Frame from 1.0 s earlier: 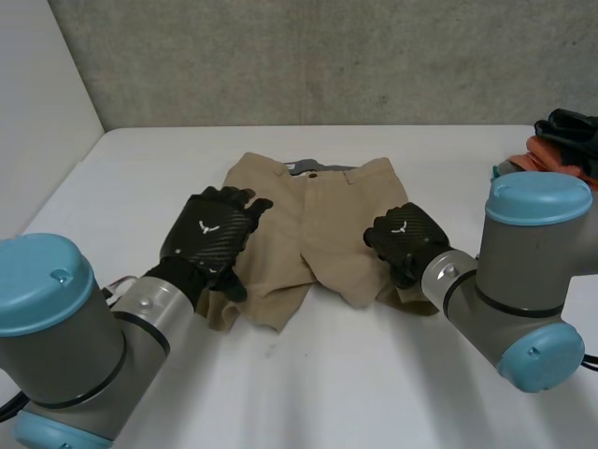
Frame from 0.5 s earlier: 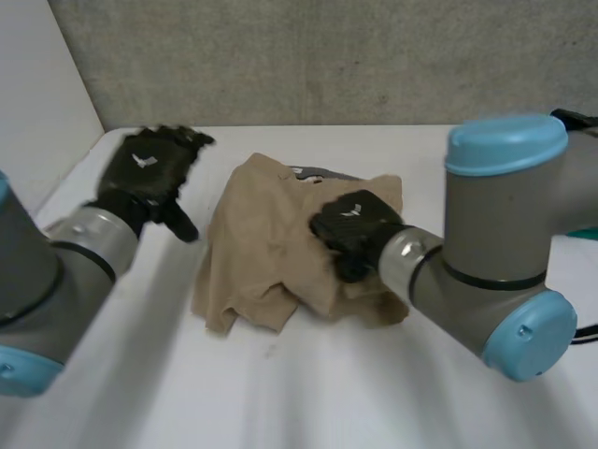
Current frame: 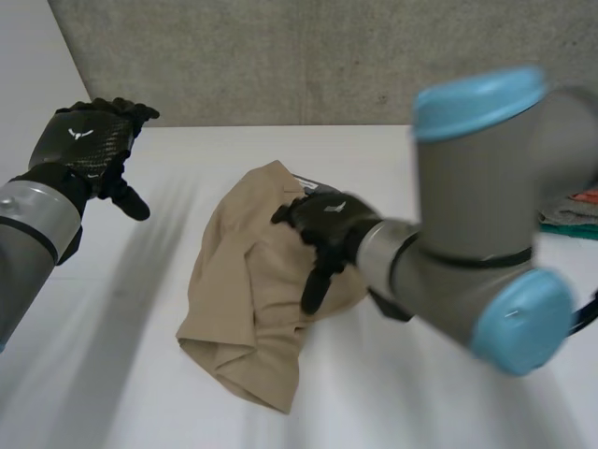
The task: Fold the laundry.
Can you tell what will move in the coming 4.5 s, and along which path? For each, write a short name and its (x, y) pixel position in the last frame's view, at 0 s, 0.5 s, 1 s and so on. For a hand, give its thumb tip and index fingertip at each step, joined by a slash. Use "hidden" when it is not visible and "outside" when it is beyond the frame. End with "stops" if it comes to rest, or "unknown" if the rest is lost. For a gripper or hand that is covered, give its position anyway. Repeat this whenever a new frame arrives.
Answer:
tan shorts: (278, 279) (278, 279) (278, 276) (269, 210) (301, 236) (300, 229) (299, 223) stops
left black robot hand: (143, 214)/(157, 114) (241, 343)/(278, 237) (253, 349)/(264, 274) (193, 131)/(206, 106) (203, 156)/(214, 131) (196, 223)/(221, 171) (189, 289)/(228, 210) (165, 286)/(178, 263) (191, 269)/(206, 236) (213, 272)/(231, 239)
right black robot hand: (308, 310)/(274, 221) (410, 275)/(355, 220) (386, 256)/(357, 233) (465, 176)/(443, 145) (431, 185)/(405, 160) (425, 255)/(392, 210) (419, 325)/(379, 261) (427, 318)/(394, 263) (413, 318)/(380, 266) (408, 290)/(378, 244)

